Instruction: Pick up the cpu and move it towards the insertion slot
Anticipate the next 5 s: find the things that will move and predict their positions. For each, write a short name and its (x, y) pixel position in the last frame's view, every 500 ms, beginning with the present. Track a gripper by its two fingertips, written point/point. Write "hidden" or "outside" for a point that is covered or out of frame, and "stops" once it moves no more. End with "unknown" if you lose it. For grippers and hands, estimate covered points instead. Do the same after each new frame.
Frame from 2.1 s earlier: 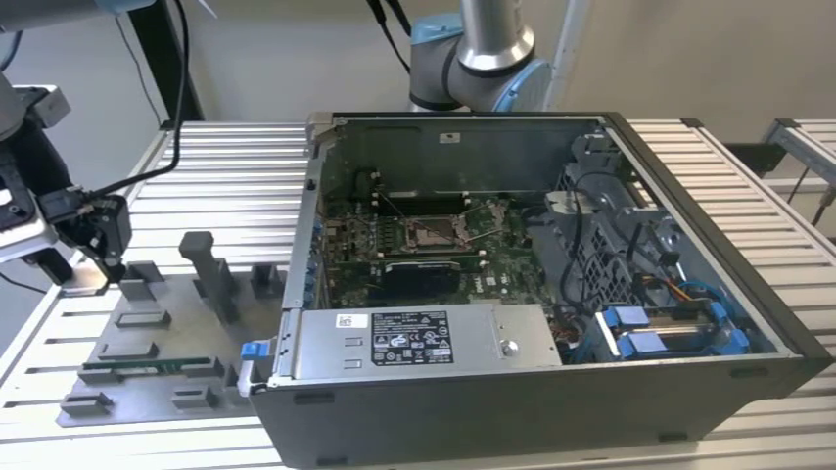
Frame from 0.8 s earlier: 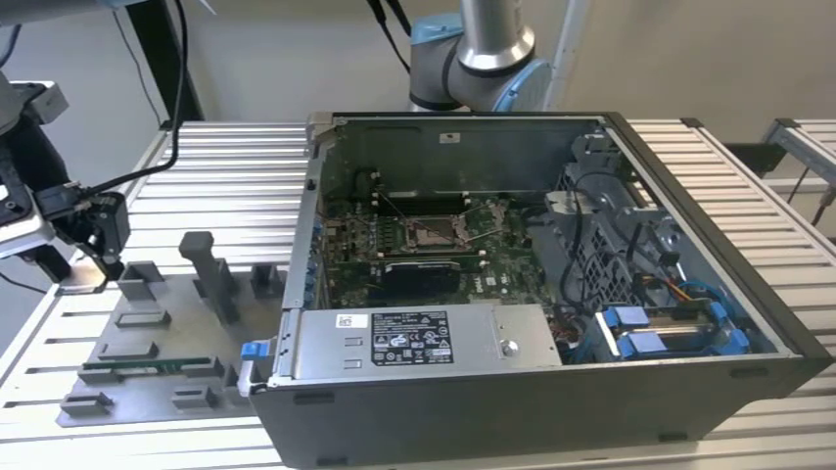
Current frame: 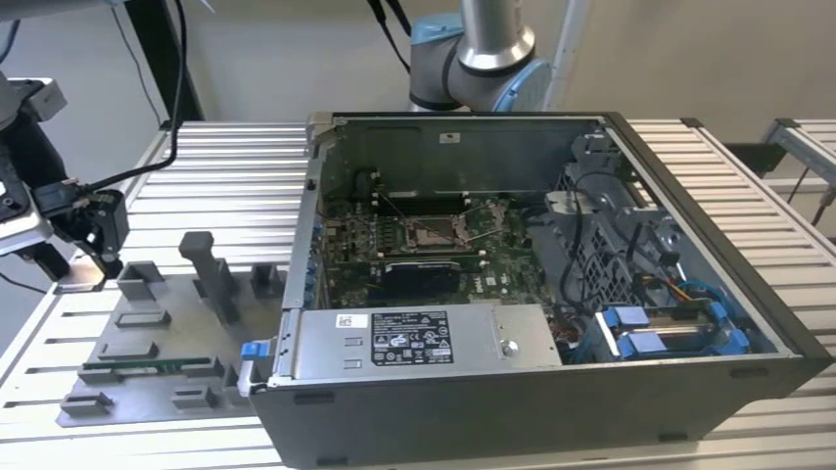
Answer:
silver square CPU: (82, 277) (81, 275) (80, 274) (78, 273) (77, 272) (77, 271) (76, 269) (70, 262) (65, 256) (55, 243) (43, 229)
gripper: (84, 269)/(84, 269) (83, 267)/(83, 267) (82, 266)/(82, 266) (81, 265)/(81, 265) (81, 264)/(81, 264) (80, 262)/(80, 262) (79, 261)/(79, 261) (77, 259)/(77, 259) (72, 251)/(72, 251) (63, 238)/(63, 238) (53, 223)/(53, 223)

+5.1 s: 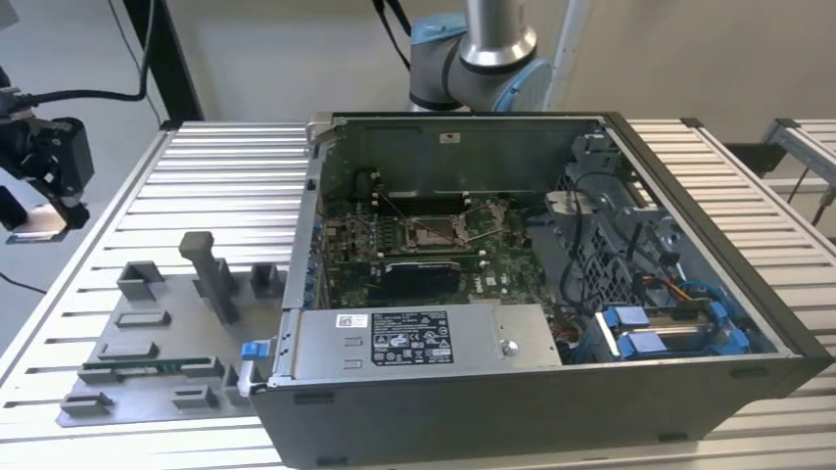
silver square CPU: (40, 226) (31, 214) (24, 203) (18, 196) (19, 196) (21, 195) (35, 194) (53, 194) (71, 193) (91, 192) (113, 191)
gripper: (51, 220)/(51, 220) (43, 209)/(43, 209) (35, 197)/(35, 197) (31, 190)/(31, 190) (31, 190)/(31, 190) (31, 190)/(31, 190) (48, 190)/(48, 190) (67, 190)/(67, 190) (86, 190)/(86, 190) (104, 190)/(104, 190) (124, 190)/(124, 190)

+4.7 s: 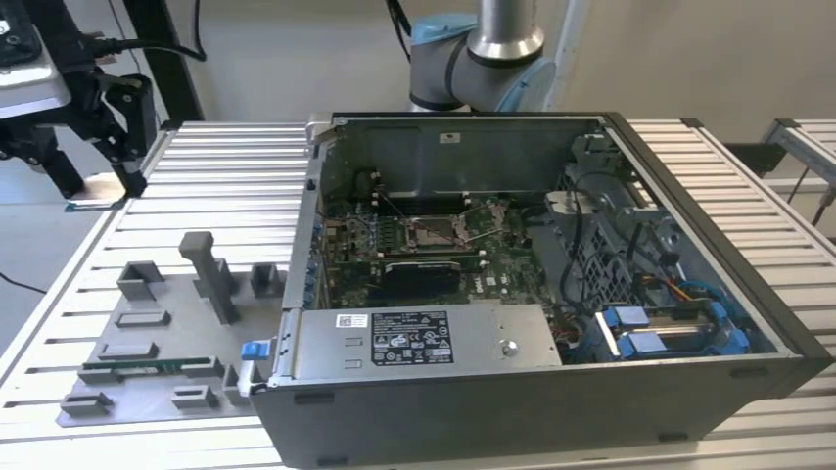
silver square CPU: (99, 192) (122, 191) (147, 190) (174, 189) (201, 188) (228, 187) (255, 186) (281, 185) (307, 184) (333, 183) (359, 183)
gripper: (111, 189)/(111, 189) (134, 190)/(134, 190) (158, 190)/(158, 190) (185, 190)/(185, 190) (212, 190)/(212, 190) (238, 190)/(238, 190) (265, 190)/(265, 190) (291, 190)/(291, 190) (316, 190)/(316, 190) (341, 190)/(341, 190) (365, 190)/(365, 190)

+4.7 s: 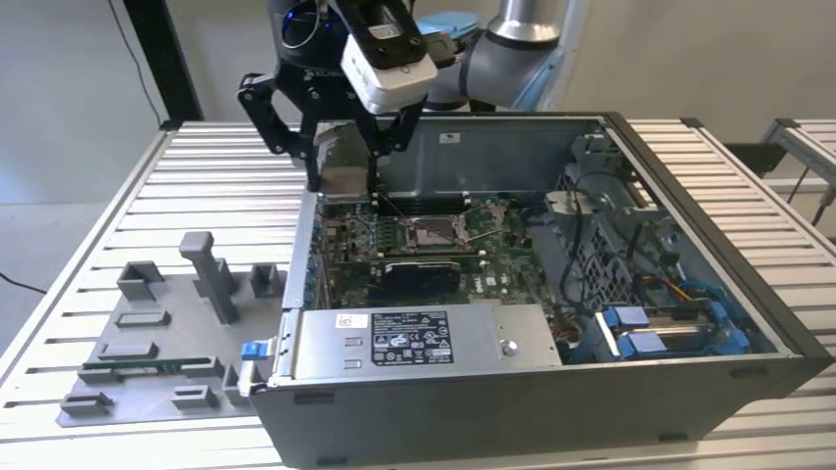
silver square CPU: (344, 183) (369, 183) (393, 182) (414, 181) (443, 181) (464, 179) (468, 179) (466, 173) (464, 168) (462, 162) (460, 155)
gripper: (350, 190)/(350, 190) (375, 190)/(375, 190) (399, 190)/(399, 190) (423, 190)/(423, 190) (447, 190)/(447, 190) (467, 190)/(467, 190) (470, 190)/(470, 190) (470, 187)/(470, 187) (467, 179)/(467, 179) (465, 171)/(465, 171) (463, 164)/(463, 164)

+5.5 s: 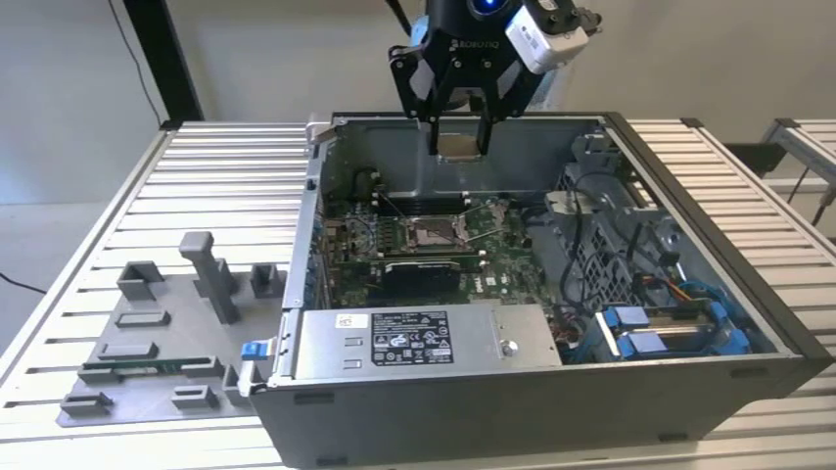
silver square CPU: (458, 148) (456, 140) (454, 133) (452, 127) (450, 120) (449, 115) stops
gripper: (461, 157)/(461, 157) (459, 149)/(459, 149) (457, 141)/(457, 141) (454, 133)/(454, 133) (453, 126)/(453, 126) (451, 120)/(451, 120) stops

